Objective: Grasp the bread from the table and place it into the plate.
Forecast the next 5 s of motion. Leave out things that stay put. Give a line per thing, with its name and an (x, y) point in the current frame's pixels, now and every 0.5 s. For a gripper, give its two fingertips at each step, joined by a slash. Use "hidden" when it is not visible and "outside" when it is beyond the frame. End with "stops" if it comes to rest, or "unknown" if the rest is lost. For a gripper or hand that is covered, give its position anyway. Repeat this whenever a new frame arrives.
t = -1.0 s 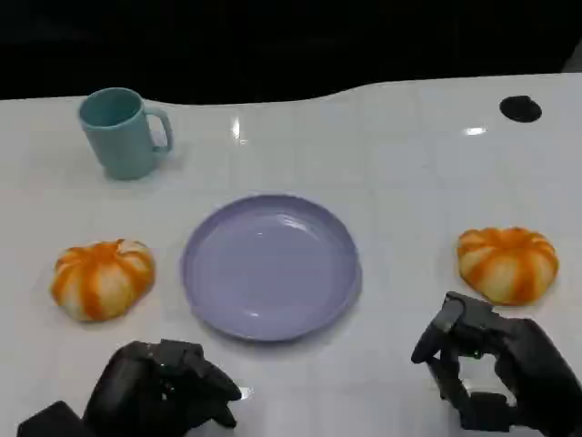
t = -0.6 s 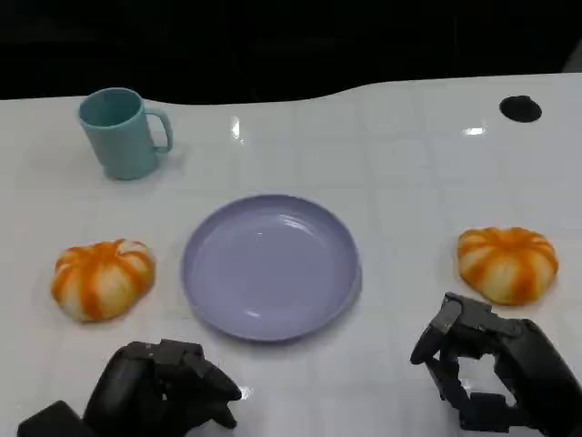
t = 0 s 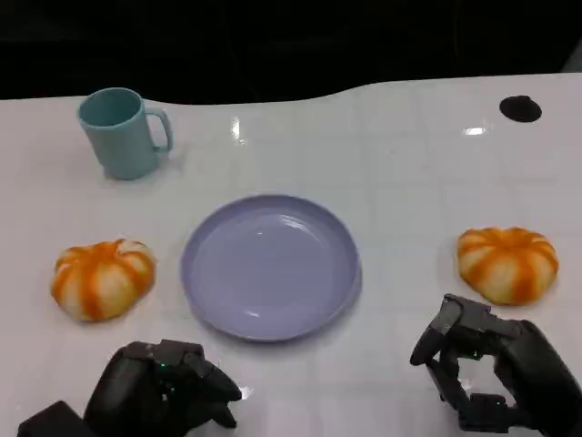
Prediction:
orange striped bread roll: (507, 265) (507, 265) (507, 265) (507, 265) (507, 265) (507, 265) (503, 266) (479, 256) (404, 250) (345, 256) (301, 270)
left gripper: (234, 425)/(239, 395) (235, 424)/(240, 395) (236, 422)/(242, 392) (240, 422)/(246, 392) (241, 426)/(246, 397) (242, 427)/(247, 398) (244, 429)/(251, 401) stops
right gripper: (426, 360)/(412, 361) (423, 341)/(404, 329) (447, 319)/(420, 248) (492, 315)/(464, 212) (504, 332)/(475, 241) (500, 314)/(475, 235) (489, 298)/(466, 250) (463, 288)/(443, 253) (398, 293)/(374, 265) (348, 296)/(316, 262) (310, 298)/(269, 249)

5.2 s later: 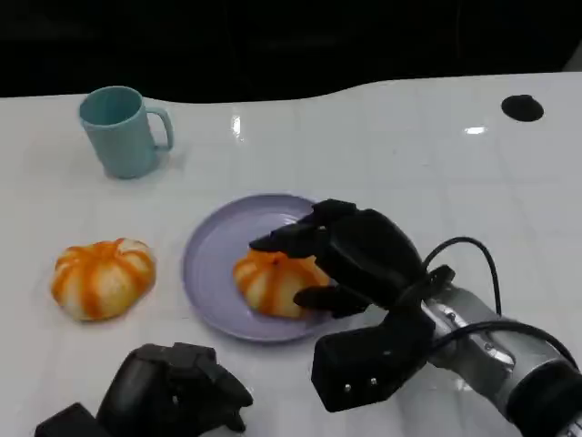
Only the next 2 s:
right gripper: (295, 299)/(250, 244) (314, 312)/(278, 233) (366, 322)/(342, 241) (410, 342)/(389, 320) (431, 361)/(413, 360)

